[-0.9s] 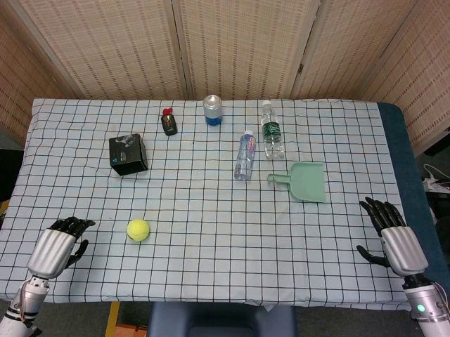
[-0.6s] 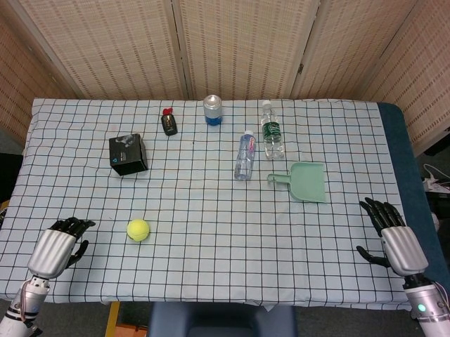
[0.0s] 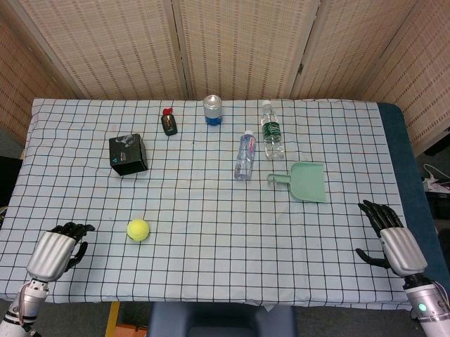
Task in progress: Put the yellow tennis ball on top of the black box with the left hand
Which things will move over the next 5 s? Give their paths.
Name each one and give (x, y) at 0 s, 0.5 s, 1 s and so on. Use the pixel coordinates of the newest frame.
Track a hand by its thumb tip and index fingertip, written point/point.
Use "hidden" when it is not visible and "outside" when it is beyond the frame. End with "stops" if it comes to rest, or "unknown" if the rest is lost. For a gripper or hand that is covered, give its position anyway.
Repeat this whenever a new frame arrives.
yellow tennis ball: (138, 230) (138, 230) (138, 230) (138, 230) (139, 229) (142, 225) (144, 221) (145, 213) (147, 203) (148, 201) (148, 197)
left robot hand: (85, 243)/(94, 229) (96, 259)/(108, 249) (124, 260)/(136, 251) (130, 254)/(140, 244) (132, 251)/(142, 240) (135, 247)/(145, 236) (139, 244)/(147, 231) (143, 236)/(150, 224) (146, 229)/(153, 217) (152, 224)/(158, 211) (155, 219)/(160, 207)

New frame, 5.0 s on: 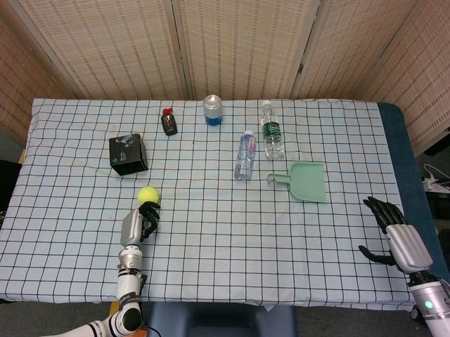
yellow tennis ball: (148, 197) (145, 190) (143, 186) (139, 182) (136, 177) (133, 172) (132, 167) (131, 162) stops
left robot hand: (155, 219)/(160, 207) (156, 212)/(161, 200) (155, 209)/(160, 196) (152, 203)/(157, 190) (150, 197)/(154, 185) (146, 190)/(150, 180) (147, 187)/(150, 174) (148, 187)/(151, 168) (150, 186)/(153, 165) (149, 186)/(152, 164) (148, 187)/(152, 169)

